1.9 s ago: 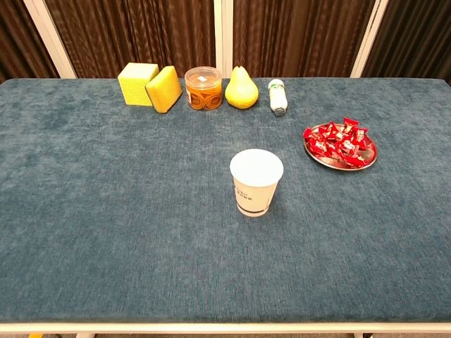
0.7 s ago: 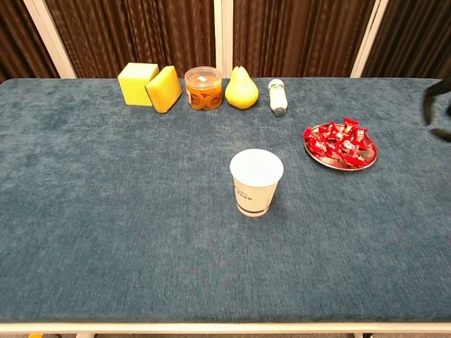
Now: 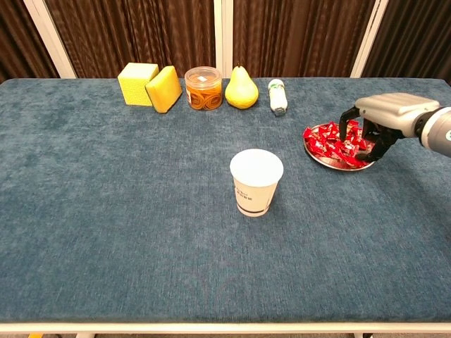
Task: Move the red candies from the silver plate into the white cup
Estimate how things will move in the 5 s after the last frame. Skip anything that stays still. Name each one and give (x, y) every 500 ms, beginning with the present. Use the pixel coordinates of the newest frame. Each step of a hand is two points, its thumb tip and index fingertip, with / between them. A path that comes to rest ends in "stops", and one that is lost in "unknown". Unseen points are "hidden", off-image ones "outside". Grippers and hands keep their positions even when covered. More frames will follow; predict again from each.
red wrapped candy: (334, 151) (333, 151) (333, 152) (337, 139) (302, 132) (257, 150) (255, 177) (254, 187) stops
right robot hand: (357, 156)/(342, 140) (343, 156)/(330, 141) (340, 159)/(328, 143) (343, 142)/(336, 130) (311, 132)/(304, 122) (268, 148)/(262, 139) (275, 150)/(251, 124) (330, 140)/(307, 117) (370, 147)/(355, 133) (369, 158)/(354, 146) (365, 161)/(354, 151)

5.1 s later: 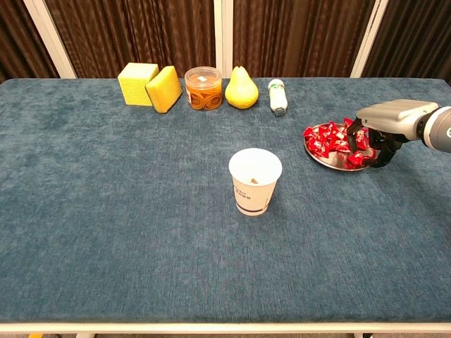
red wrapped candy: (358, 159) (348, 139) (283, 144) hidden (259, 189) stops
red wrapped candy: (319, 147) (319, 147) (319, 147) (319, 147) (319, 147) (319, 147) (318, 147) (318, 148) (317, 145) (291, 140) (257, 155)
right robot hand: (364, 162)/(354, 151) (354, 143)/(344, 132) (294, 147)/(280, 136) (266, 162)/(246, 149) (328, 111)/(308, 94) (333, 141)/(318, 129) (333, 154)/(319, 137) (324, 150)/(314, 137) (322, 146)/(315, 135) (297, 143)/(289, 132) (267, 153)/(255, 141)

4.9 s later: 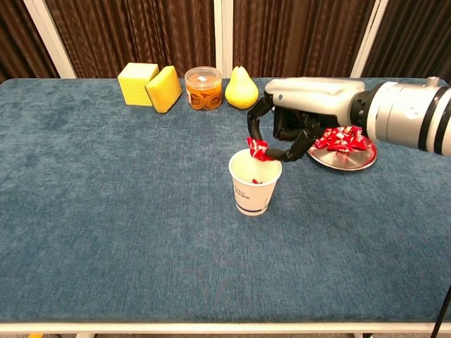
red wrapped candy: (259, 149) (250, 180) stops
red wrapped candy: (316, 137) (316, 137) (316, 137) (316, 137) (315, 139) (316, 141) (316, 140) (303, 132) (260, 141) (255, 164) (252, 176)
right robot hand: (267, 152)/(256, 139) (268, 156)/(247, 145) (333, 116)/(319, 102) (331, 138)/(319, 126) (323, 145)/(311, 133) (323, 146)/(314, 134) (318, 150)/(309, 135) (306, 137)/(297, 127) (267, 146)/(253, 135) (270, 158)/(255, 146) (310, 113)/(293, 96)

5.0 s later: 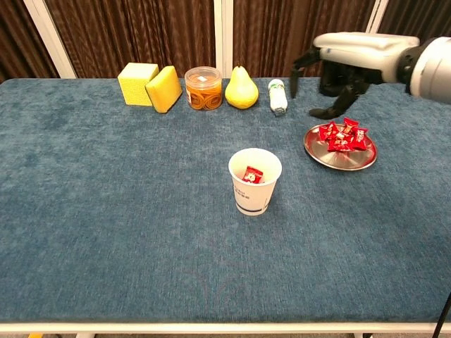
red wrapped candy: (340, 146) (340, 146) (340, 146) (340, 146) (315, 135) (271, 146) (258, 173) (256, 179) stops
red wrapped candy: (328, 132) (328, 132) (326, 132) (326, 132) (326, 132) (326, 132) (326, 132) (326, 132) (326, 132) (320, 133) (317, 134)
right robot hand: (310, 113)/(293, 96) (357, 139)/(344, 127) (350, 152)/(338, 137) (346, 151)/(336, 139) (321, 138)/(312, 128) (278, 150)/(265, 139) (266, 167)/(244, 149) (319, 134)/(303, 116) (349, 131)/(336, 115) (343, 146)/(331, 131) (338, 147)/(329, 134)

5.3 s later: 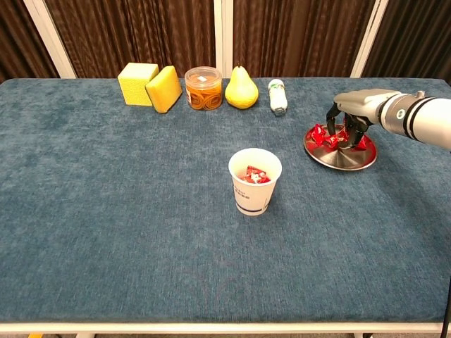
red wrapped candy: (335, 141) (296, 133) (264, 144) (252, 159) (245, 170) stops
red wrapped candy: (318, 134) (317, 135) (317, 135) (317, 135) (317, 135) (317, 135) (317, 135) (320, 136) (322, 138) (319, 135) (296, 128)
right robot hand: (339, 144)/(332, 134) (303, 137)/(293, 127) (272, 149)/(258, 140) (280, 139)/(261, 126) (299, 127)/(278, 110) (324, 133)/(310, 117) (326, 138)/(315, 124) (331, 141)/(320, 128) (332, 144)/(321, 131) (323, 142)/(314, 129) (301, 134)/(290, 121)

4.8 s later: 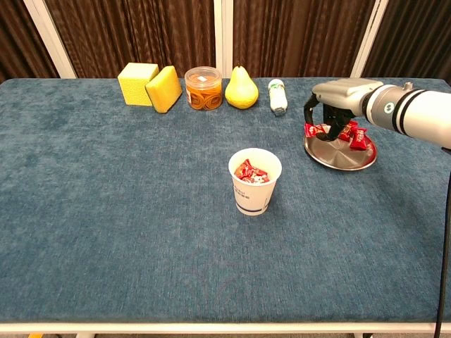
red wrapped candy: (315, 130) (268, 125) (260, 159) (253, 174) stops
red wrapped candy: (359, 139) (359, 139) (359, 139) (359, 139) (359, 139) (359, 139) (355, 139) (335, 141) (335, 141) (338, 140) (299, 125)
red wrapped candy: (347, 129) (347, 129) (347, 129) (347, 129) (347, 129) (347, 129) (344, 129) (330, 132) stops
right robot hand: (317, 135)/(310, 124) (276, 131)/(261, 118) (267, 165)/(252, 152) (268, 156)/(249, 146) (362, 108)/(345, 97) (396, 121)/(383, 112) (376, 137)/(364, 128) (345, 144)/(333, 133) (344, 143)/(332, 134) (342, 145)/(335, 134) (306, 129)/(295, 117)

